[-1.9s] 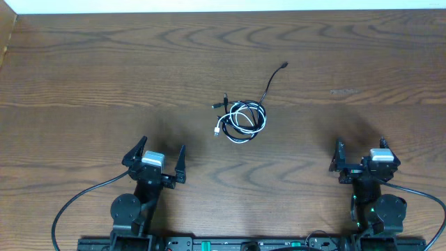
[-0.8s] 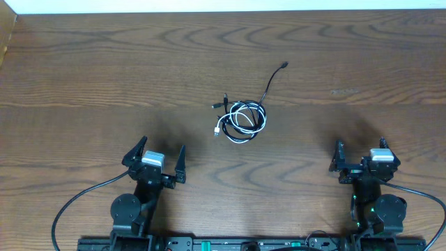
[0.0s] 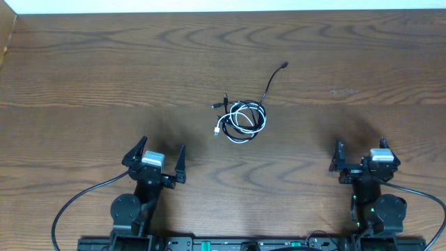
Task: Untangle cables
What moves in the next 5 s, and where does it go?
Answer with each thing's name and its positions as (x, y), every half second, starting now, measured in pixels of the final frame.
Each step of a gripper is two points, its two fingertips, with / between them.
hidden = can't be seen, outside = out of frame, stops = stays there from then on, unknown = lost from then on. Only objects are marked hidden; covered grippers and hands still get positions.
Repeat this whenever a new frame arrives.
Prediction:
white cable: (242, 121) (242, 121) (242, 121) (242, 121) (242, 121) (242, 121) (242, 121) (242, 121) (245, 122) (259, 125) (271, 135)
long black cable: (251, 110) (251, 110) (251, 110) (251, 110) (251, 110) (251, 110) (251, 110) (251, 110) (254, 111) (267, 112) (279, 124)
short black cable: (239, 119) (239, 119) (239, 119) (239, 119) (239, 119) (239, 119) (239, 119) (239, 119) (242, 119) (255, 124) (268, 135)
robot's left gripper: (146, 139)/(183, 149) (146, 139)/(183, 149) (146, 139)/(183, 149) (147, 141)/(182, 148) (149, 155)/(183, 158) (157, 152)/(191, 152) (163, 106)/(197, 108) (211, 100)/(241, 106) (250, 123)/(273, 137) (266, 142)/(267, 142) (275, 117)/(276, 118)
robot's right gripper: (339, 140)/(379, 140) (339, 140)/(379, 140) (339, 140)/(379, 140) (337, 141)/(376, 141) (335, 141)/(373, 143) (332, 136)/(369, 139) (319, 136)/(353, 136) (318, 136)/(352, 136) (318, 138)/(351, 137) (318, 138)/(351, 138) (302, 137)/(330, 134)

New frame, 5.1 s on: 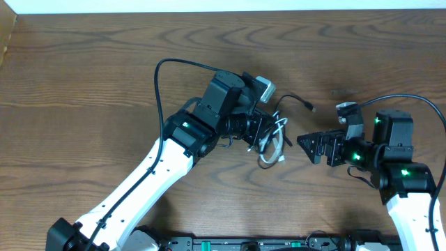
white cable: (272, 139) (277, 146) (269, 140) (271, 140) (273, 140) (280, 137) (278, 133) (270, 135) (259, 143) (255, 145) (254, 146)
long black cable: (281, 129) (283, 137) (276, 139) (278, 139) (279, 138) (286, 134) (297, 125) (296, 123) (287, 127) stops
short black cable: (270, 140) (275, 148) (268, 147) (270, 147) (272, 146) (275, 149) (279, 139) (271, 139) (254, 146) (250, 149) (249, 148)
robot's left gripper: (274, 120)/(275, 121) (283, 130)/(284, 130) (283, 134)/(284, 134) (273, 143)/(274, 144) (259, 134)/(260, 135) (288, 143)/(289, 144) (204, 126)/(205, 126) (235, 124)/(249, 127) (245, 119)/(260, 122) (240, 117)/(257, 121) (261, 128)/(262, 128)
robot's right gripper: (299, 138)/(324, 134) (289, 135)/(309, 134) (266, 131)/(286, 124) (293, 128)/(293, 128) (275, 138)/(289, 137) (279, 127)/(279, 127) (321, 146)/(321, 146) (269, 136)/(269, 136) (262, 142)/(262, 142) (256, 145)/(256, 145) (255, 147)/(255, 147)

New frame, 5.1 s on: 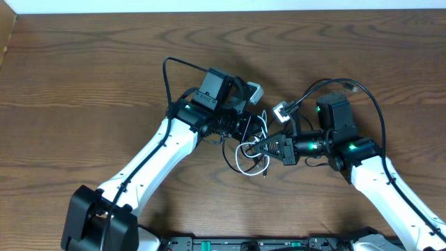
white cable: (254, 146) (282, 155) (282, 155) (282, 155) (282, 155) (282, 155) (272, 152) (258, 148) (257, 150) (255, 151) (253, 152)
long black cable: (286, 128) (297, 135) (297, 135) (297, 135) (297, 135) (297, 135) (293, 133) (288, 130) stops
short black cable: (248, 148) (280, 162) (280, 162) (280, 162) (280, 162) (280, 162) (269, 158) (251, 151) stops
robot's left gripper: (261, 128)/(262, 128) (246, 122)/(249, 123) (251, 143)/(262, 147) (250, 150)/(270, 160) (252, 154)/(272, 166) (258, 161)/(259, 161) (265, 139)/(266, 139) (266, 134)/(267, 135) (244, 136)/(261, 146) (228, 138)/(247, 146) (235, 141)/(241, 144)
robot's right gripper: (256, 147)/(256, 147) (307, 158)/(317, 160) (309, 156)/(324, 159) (308, 156)/(324, 159) (308, 156)/(324, 159) (308, 157)/(324, 160) (295, 147)/(315, 151) (278, 146)/(297, 147) stops

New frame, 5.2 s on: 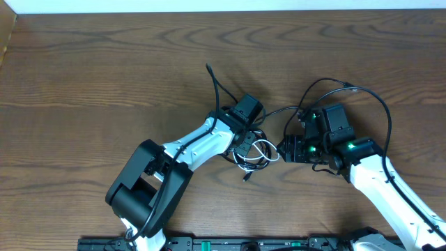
white cable: (252, 153) (259, 152) (256, 150) (235, 147) (210, 140) (226, 134) (230, 138) stops
long black cable: (288, 130) (292, 130) (296, 130) (299, 135) (294, 138) stops
short black cable: (249, 150) (259, 149) (263, 146) (256, 140) (239, 130) stops
robot's left gripper: (237, 144)/(238, 145) (261, 133)/(262, 134) (254, 144)/(255, 145) (221, 130)/(222, 130) (163, 113)/(164, 113) (186, 118)/(212, 116) (197, 133)/(223, 135) (218, 124)/(239, 129) (256, 134)/(269, 143) (233, 136)/(247, 144) (236, 135)/(249, 142)
robot's right gripper: (278, 148)/(296, 149) (277, 147)/(297, 148) (289, 154)/(294, 155) (319, 162)/(319, 162) (324, 160)/(324, 161) (295, 149)/(308, 152) stops

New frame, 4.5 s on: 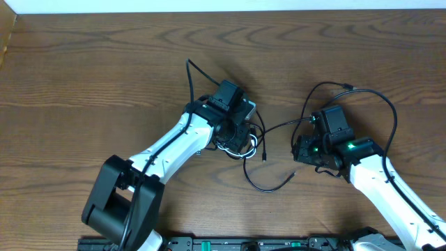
white cable: (230, 139) (230, 139) (230, 139) (230, 139) (236, 139) (245, 140) (244, 141) (244, 142) (243, 143) (258, 147) (269, 149)
long black cable: (293, 138) (293, 138) (293, 138) (293, 138) (295, 136) (297, 132) (296, 133) (300, 132) (300, 134) (302, 139) (304, 142)
short black cable: (238, 129) (238, 129) (238, 129) (238, 129) (242, 131) (246, 135) (244, 137) (242, 142) (238, 148) (254, 163) (266, 171)
robot's left gripper: (233, 136)/(247, 144) (236, 135)/(249, 142) (236, 137)/(249, 144) (236, 138)/(249, 144) (252, 143)/(253, 144) (260, 135)/(261, 135) (260, 136)/(261, 137) (265, 141)/(265, 141) (265, 141)/(266, 141) (256, 133)/(257, 133) (252, 132)/(257, 134)
robot's right gripper: (293, 149)/(307, 153) (293, 149)/(307, 153) (293, 149)/(307, 153) (294, 150)/(308, 154) (293, 150)/(308, 154) (265, 140)/(277, 139) (260, 144)/(267, 142) (264, 138)/(269, 137) (258, 138)/(260, 137) (289, 160)/(289, 160) (300, 156)/(300, 156)

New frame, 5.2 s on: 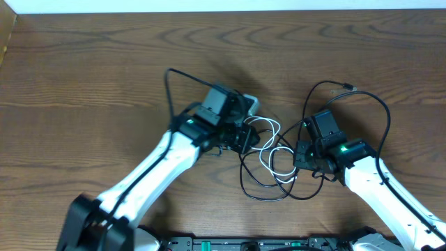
white cable: (269, 149) (271, 152) (274, 155) (271, 145) (275, 133) (266, 125) (236, 119) (202, 116) (194, 116) stops
robot's left gripper: (251, 137)/(259, 141) (262, 147)/(276, 154) (270, 155)/(274, 157) (271, 138)/(272, 139) (274, 123)/(275, 123) (262, 106)/(263, 107) (215, 90)/(216, 90) (181, 105)/(202, 102) (234, 147)/(252, 147) (249, 163)/(267, 168) (238, 148)/(256, 155)
robot's right gripper: (298, 156)/(304, 157) (308, 162)/(318, 166) (308, 162)/(319, 166) (298, 155)/(312, 159) (285, 151)/(299, 154) (285, 151)/(298, 153) (285, 151)/(298, 154) (284, 151)/(299, 154) (284, 152)/(300, 155) (297, 160)/(311, 163) (299, 159)/(313, 163)

